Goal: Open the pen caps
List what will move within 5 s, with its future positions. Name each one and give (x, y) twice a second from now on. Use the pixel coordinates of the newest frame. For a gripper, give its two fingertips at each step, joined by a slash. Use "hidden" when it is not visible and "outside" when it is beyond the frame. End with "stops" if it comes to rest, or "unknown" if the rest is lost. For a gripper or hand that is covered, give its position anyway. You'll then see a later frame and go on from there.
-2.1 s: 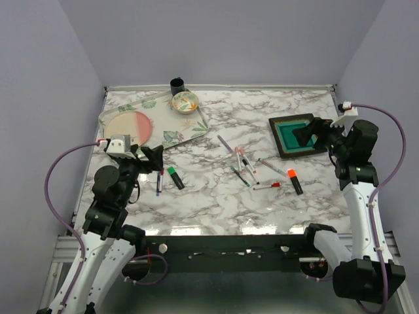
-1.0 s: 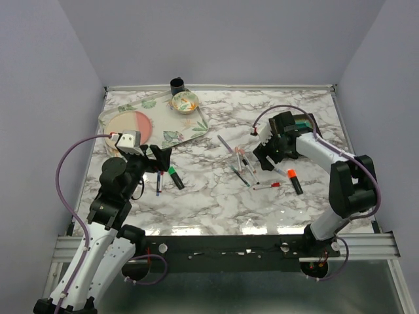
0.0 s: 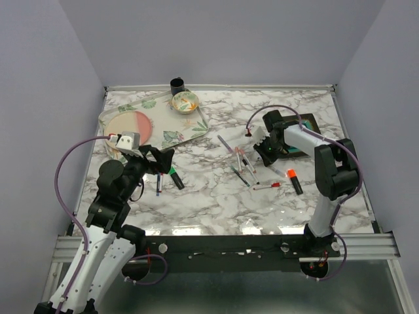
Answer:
slim light-blue pen: (272, 167) (267, 147) (263, 145) (262, 144) (276, 142) (287, 140) (279, 142) (268, 146) (264, 142) (264, 137) (263, 138)
translucent light-blue pen cap: (282, 174) (273, 159) (263, 156) hidden hidden hidden hidden hidden hidden hidden hidden
robot's left gripper: (153, 145)/(173, 149) (200, 160)/(211, 164) (249, 155)/(258, 156) (258, 157)/(264, 157) (264, 162)/(264, 162) (243, 194)/(243, 194) (199, 164)/(199, 164) (188, 157)/(188, 157) (182, 156)/(189, 154) (181, 150)/(196, 147) (172, 137)/(190, 134)
robot's right gripper: (266, 165)/(266, 164) (261, 141)/(261, 140) (263, 145)/(263, 145) (262, 141)/(262, 141) (265, 143)/(266, 143) (293, 136)/(294, 137) (277, 137)/(278, 138) (269, 144)/(270, 144) (256, 136)/(257, 136) (261, 134)/(262, 134) (261, 137)/(266, 134)

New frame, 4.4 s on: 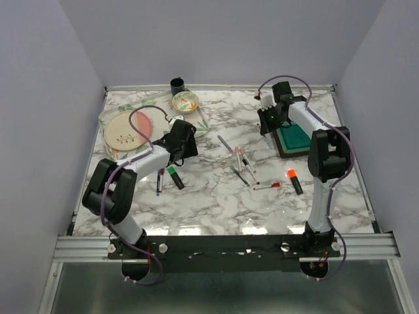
orange highlighter with black body: (295, 182) (295, 182) (295, 182) (295, 182) (295, 182) (295, 180) (287, 175) (273, 173) (273, 173) (265, 167) (226, 142)
orange highlighter cap: (291, 173) (291, 173) (291, 173) (291, 173) (291, 173) (290, 173) (282, 168) (268, 165) (268, 166) (259, 161) (217, 138)
robot's left gripper: (181, 153)/(194, 150) (178, 143)/(195, 140) (162, 139)/(182, 142) (160, 151)/(179, 156) (161, 151)/(180, 157) (174, 154)/(190, 160) (211, 171)/(220, 171) (248, 163)/(261, 160) (263, 166)/(271, 163) (265, 162)/(265, 162) (218, 135)/(218, 135)
robot's right gripper: (261, 134)/(262, 133) (261, 136)/(265, 134) (267, 152)/(280, 142) (287, 181)/(301, 173) (292, 185)/(300, 180) (295, 184)/(299, 182) (282, 174)/(285, 171) (272, 175)/(274, 172) (271, 175)/(273, 172) (268, 176)/(270, 172) (263, 174)/(263, 174)

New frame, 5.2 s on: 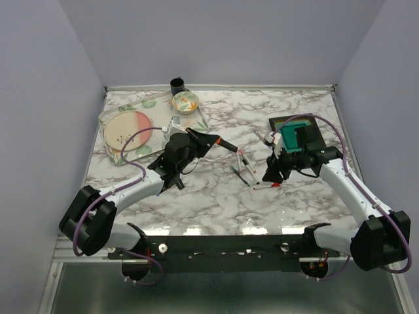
orange highlighter with black body: (225, 144) (236, 156) (233, 157) (244, 155) (253, 153) (255, 152) (258, 142) stops
orange highlighter cap: (216, 140) (229, 152) (226, 154) hidden hidden hidden (183, 162) (183, 162) (183, 162) hidden (183, 162)
robot's left gripper: (217, 136)/(217, 136) (232, 148)/(232, 148) (229, 148)/(229, 148) (192, 138)/(192, 138) (185, 161)/(185, 161) (182, 162)/(184, 160) (179, 160)/(183, 157) (174, 153)/(181, 147) (173, 143)/(188, 137) (177, 158)/(191, 157) (178, 162)/(192, 162)
robot's right gripper: (262, 179)/(265, 172) (239, 165)/(243, 145) (232, 164)/(233, 160) (239, 175)/(241, 170) (248, 160)/(251, 156) (252, 161)/(255, 157) (255, 149)/(258, 146) (256, 148)/(262, 143) (260, 145)/(266, 140) (260, 178)/(261, 163) (263, 190)/(262, 179)

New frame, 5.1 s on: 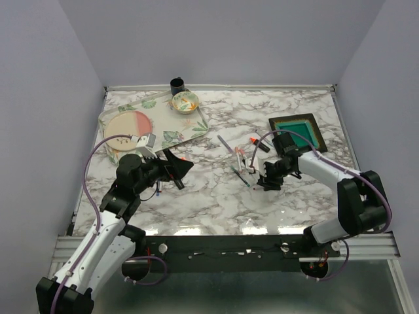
thin white marker with red ends: (266, 186) (267, 188) (269, 190) (264, 157) (261, 149) (260, 149) (258, 152) (254, 159) (253, 161) (254, 150) (253, 145)
small red marker cap: (276, 185) (276, 186) (279, 190) (270, 164) hidden hidden hidden (251, 168) (250, 168) hidden hidden
robot's left gripper: (178, 162)/(192, 162) (178, 162)/(192, 162) (181, 163)/(194, 163) (203, 172)/(214, 173) (239, 163)/(253, 161) (256, 160)/(264, 159) (262, 160)/(262, 160) (257, 159)/(257, 159) (253, 176)/(253, 176) (259, 157)/(259, 157) (263, 149)/(263, 149)
robot's right gripper: (264, 189)/(263, 179) (262, 190)/(261, 185) (263, 192)/(263, 192) (258, 152)/(258, 152) (263, 145)/(263, 145) (262, 142)/(262, 142) (263, 141)/(263, 141) (266, 128)/(266, 128) (277, 113)/(282, 117) (257, 137)/(263, 139) (258, 131)/(258, 131)

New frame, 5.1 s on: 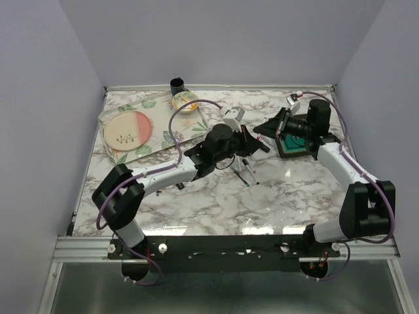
thin white marker with red ends: (253, 144) (257, 135) (256, 136) hidden (294, 115) (273, 130) (270, 138) (267, 143) hidden hidden hidden
small red marker cap: hidden (252, 141) (249, 146) (230, 194) hidden hidden hidden (183, 172) stops
robot's left gripper: (261, 146)/(261, 146) (253, 150)/(253, 150) (251, 151)/(251, 151) (231, 197)/(231, 197) (197, 172)/(197, 172) (183, 170)/(185, 170) (178, 168)/(187, 166) (177, 162)/(193, 158) (172, 152)/(190, 149) (168, 163)/(185, 160) (168, 166)/(185, 162)
robot's right gripper: (257, 128)/(257, 128) (252, 133)/(252, 133) (252, 134)/(252, 134) (303, 99)/(303, 99) (275, 115)/(275, 115) (269, 133)/(269, 133) (268, 140)/(269, 139) (266, 144)/(269, 143) (263, 143)/(267, 139) (236, 158)/(242, 152) (236, 162)/(242, 157)

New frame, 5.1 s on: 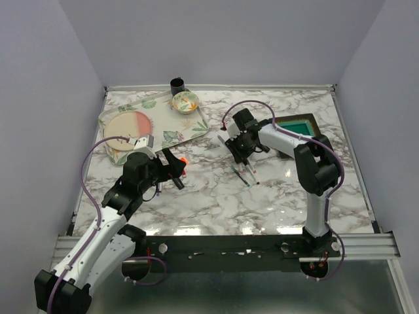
white marker with peach cap: (238, 159) (237, 158) (235, 157) (228, 152) (223, 159) (223, 160) (223, 161) (223, 162) (224, 164) (225, 163) (230, 159)
lavender pen: (225, 144) (224, 144) (218, 147) (215, 148) (217, 147) (217, 147) (217, 147) hidden (217, 147) stops
robot's left gripper: (168, 166)/(185, 163) (168, 166)/(185, 162) (173, 167)/(189, 163) (190, 166)/(201, 160) (206, 160)/(215, 153) (209, 151)/(215, 146) (213, 149)/(221, 145) (221, 147)/(227, 145) (221, 150)/(221, 150) (221, 149)/(221, 149) (182, 128)/(182, 128)
robot's right gripper: (236, 162)/(241, 157) (238, 159)/(240, 158) (236, 158)/(237, 157) (227, 157)/(228, 156) (224, 162)/(224, 161) (223, 162)/(223, 162) (223, 162)/(223, 161) (223, 162)/(223, 162) (223, 162)/(223, 162) (222, 166)/(224, 161) (218, 169)/(218, 169)

